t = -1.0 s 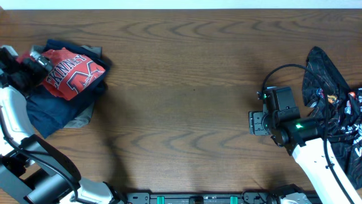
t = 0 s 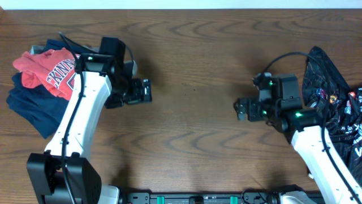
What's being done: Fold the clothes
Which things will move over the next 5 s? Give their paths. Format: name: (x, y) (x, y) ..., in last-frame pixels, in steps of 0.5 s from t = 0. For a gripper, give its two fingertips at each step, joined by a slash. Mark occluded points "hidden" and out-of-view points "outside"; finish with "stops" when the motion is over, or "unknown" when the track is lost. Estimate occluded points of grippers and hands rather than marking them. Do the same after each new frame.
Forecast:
robot's left gripper: (124, 104)/(151, 100) (111, 123)/(140, 119) (94, 139)/(128, 140) (94, 141)/(127, 142) (94, 141)/(127, 142) (95, 142)/(128, 142) (95, 142)/(128, 142) (95, 142)/(128, 142) (94, 142)/(127, 141) (99, 129)/(127, 125) (96, 118)/(124, 114)
robot's right gripper: (235, 105)/(261, 103) (243, 124)/(269, 125) (263, 116)/(294, 118) (263, 117)/(294, 119) (265, 120)/(297, 119) (260, 114)/(291, 110) (257, 116)/(287, 112) stops

